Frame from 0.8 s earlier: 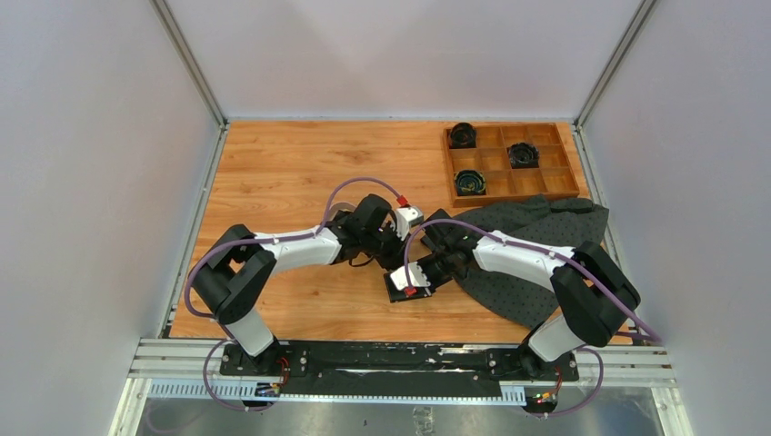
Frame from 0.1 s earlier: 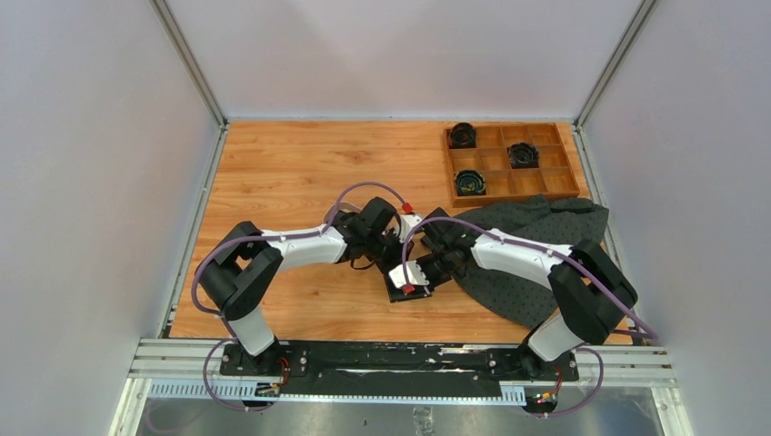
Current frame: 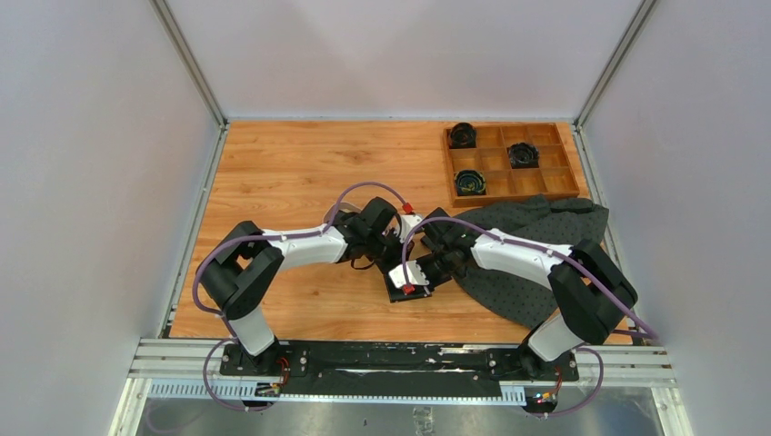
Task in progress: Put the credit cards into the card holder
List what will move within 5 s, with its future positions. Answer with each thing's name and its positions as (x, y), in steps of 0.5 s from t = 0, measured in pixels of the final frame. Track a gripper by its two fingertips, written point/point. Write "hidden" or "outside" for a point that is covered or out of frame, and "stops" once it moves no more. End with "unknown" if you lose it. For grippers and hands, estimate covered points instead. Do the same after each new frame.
robot's left gripper: (409, 276)/(409, 276) (410, 275)/(410, 276) (410, 276)/(410, 276) (411, 276)/(411, 276) (412, 278)/(412, 278) (410, 278)/(410, 278) (408, 278)/(408, 278) (409, 281)/(409, 281) (402, 276)/(406, 277) (369, 238)/(388, 253) (322, 215)/(351, 235)
robot's right gripper: (420, 284)/(419, 282) (420, 284)/(419, 282) (420, 284)/(419, 283) (420, 284)/(419, 283) (420, 284)/(419, 283) (420, 284)/(419, 282) (419, 283)/(418, 282) (419, 283)/(418, 282) (424, 289)/(418, 277) (456, 253)/(460, 215) (482, 217)/(508, 185)

